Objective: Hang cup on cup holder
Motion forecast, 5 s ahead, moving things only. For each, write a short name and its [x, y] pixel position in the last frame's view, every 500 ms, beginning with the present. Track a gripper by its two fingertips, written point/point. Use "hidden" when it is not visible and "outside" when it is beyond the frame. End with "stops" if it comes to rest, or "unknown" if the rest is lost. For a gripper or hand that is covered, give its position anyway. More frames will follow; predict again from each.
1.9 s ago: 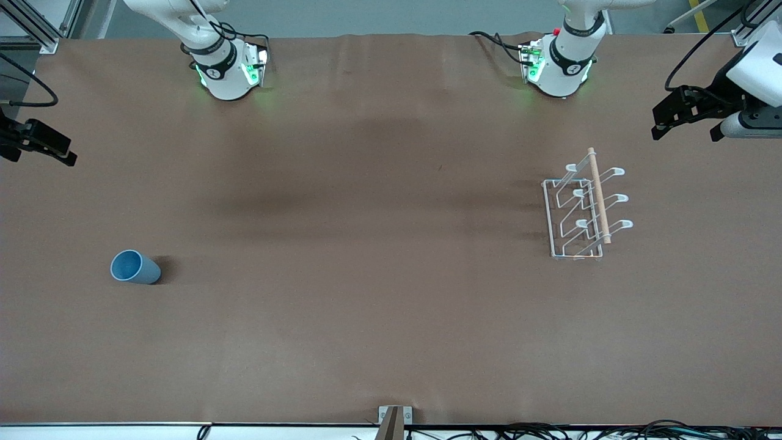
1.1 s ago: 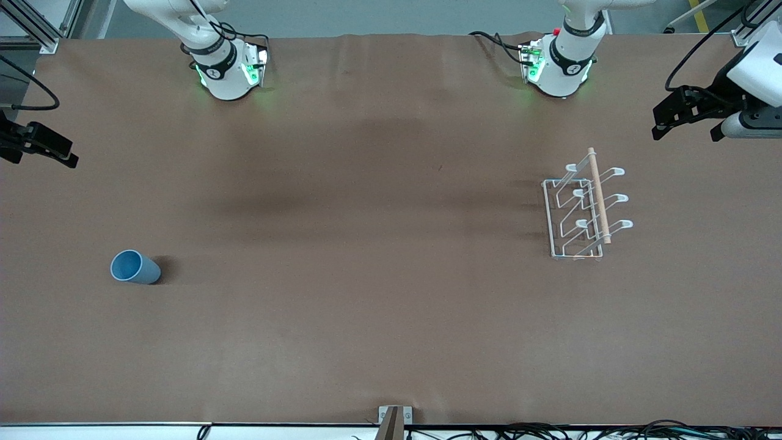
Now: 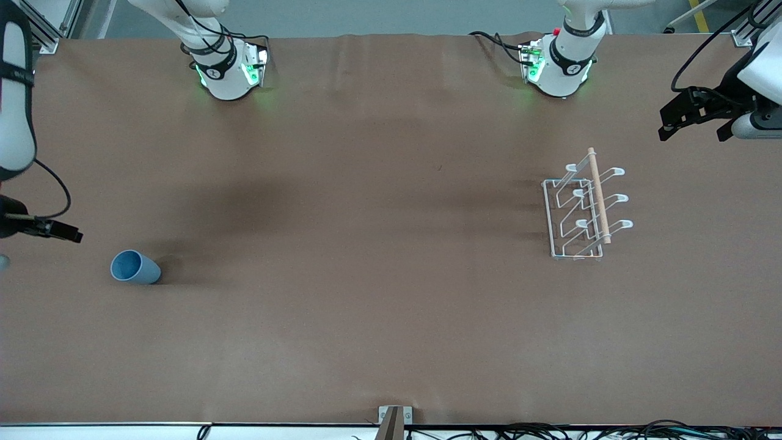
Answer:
blue cup: [134, 266] [134, 266] [135, 266] [145, 258] [154, 250] [194, 229] [248, 203] [301, 177] [335, 169] [356, 172] [377, 167]
robot's left gripper: [663, 137]/[717, 137] [664, 138]/[718, 139] [664, 139]/[718, 139] [664, 138]/[718, 139] [666, 138]/[720, 138] [636, 137]/[689, 141] [543, 154]/[592, 168] [453, 168]/[500, 190] [395, 147]/[437, 176] [354, 133]/[390, 167] [345, 143]/[372, 180]
robot's right gripper: [37, 230]/[76, 237] [79, 262]/[111, 266] [95, 263]/[125, 264] [111, 263]/[122, 263] [131, 253]/[132, 253] [181, 229]/[181, 228] [237, 205]/[237, 204] [292, 179]/[292, 178] [325, 172]/[325, 171] [346, 172]/[346, 172] [365, 165]/[365, 165]

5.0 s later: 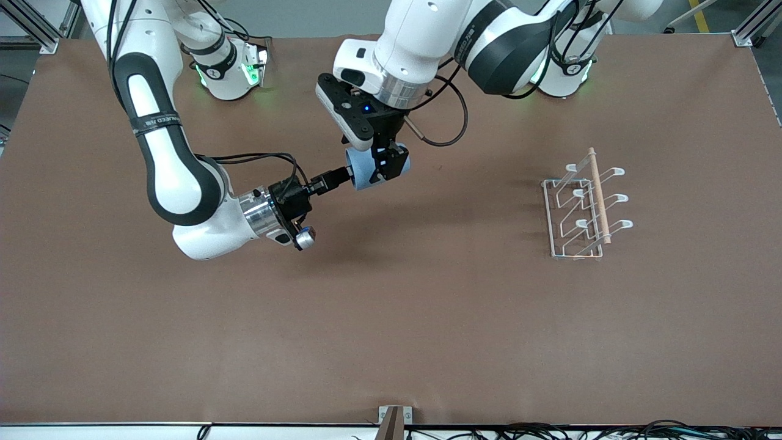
blue cup: [378, 166] [378, 166] [391, 171] [430, 185] [492, 204] [569, 219] [600, 219] [605, 217] [600, 215] hidden hidden
robot's left gripper: [346, 144]/[372, 180] [365, 142]/[386, 179] [375, 151]/[390, 181] [401, 161]/[416, 189] [491, 187]/[506, 217] [577, 203]/[589, 235] [607, 204]/[615, 235] [607, 201]/[614, 231] [602, 203]/[611, 231] [597, 206]/[610, 239] [596, 216]/[624, 244]
robot's right gripper: [365, 165]/[365, 165] [366, 163]/[366, 163] [366, 163]/[366, 163] [364, 164]/[367, 165] [326, 189]/[339, 191] [215, 220]/[243, 220] [106, 217]/[144, 218] [14, 192]/[62, 197] outside/[43, 152] [10, 156]/[62, 160] [2, 156]/[52, 162]

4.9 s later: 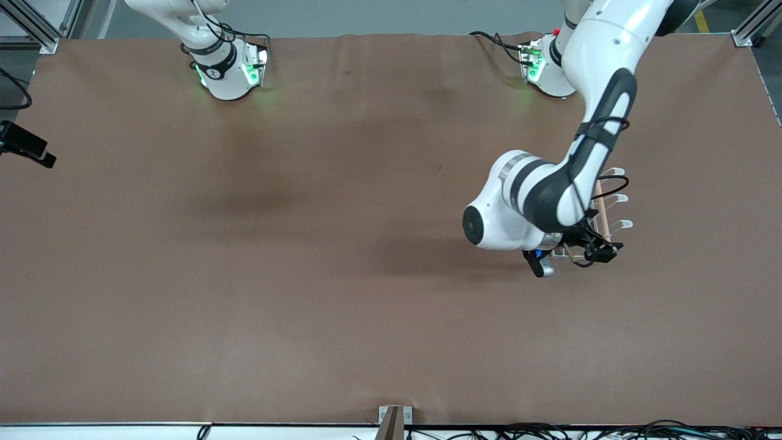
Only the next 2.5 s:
robot's left gripper: [597, 215]/[620, 245] [603, 214]/[649, 231] [624, 222]/[681, 229] [670, 189]/[731, 190] [662, 138]/[717, 138] [655, 128]/[708, 127]

